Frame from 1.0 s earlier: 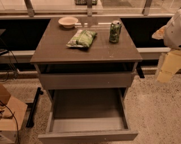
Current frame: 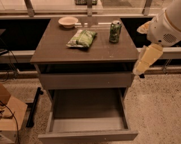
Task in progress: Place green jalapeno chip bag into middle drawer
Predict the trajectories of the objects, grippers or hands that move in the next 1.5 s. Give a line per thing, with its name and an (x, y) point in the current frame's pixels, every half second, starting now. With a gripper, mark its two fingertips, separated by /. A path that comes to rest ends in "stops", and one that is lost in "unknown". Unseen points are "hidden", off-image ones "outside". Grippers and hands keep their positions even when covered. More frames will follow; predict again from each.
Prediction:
robot gripper: (137, 74)/(135, 70) (118, 63)/(117, 59) (109, 57)/(107, 52) (101, 56)/(100, 51)

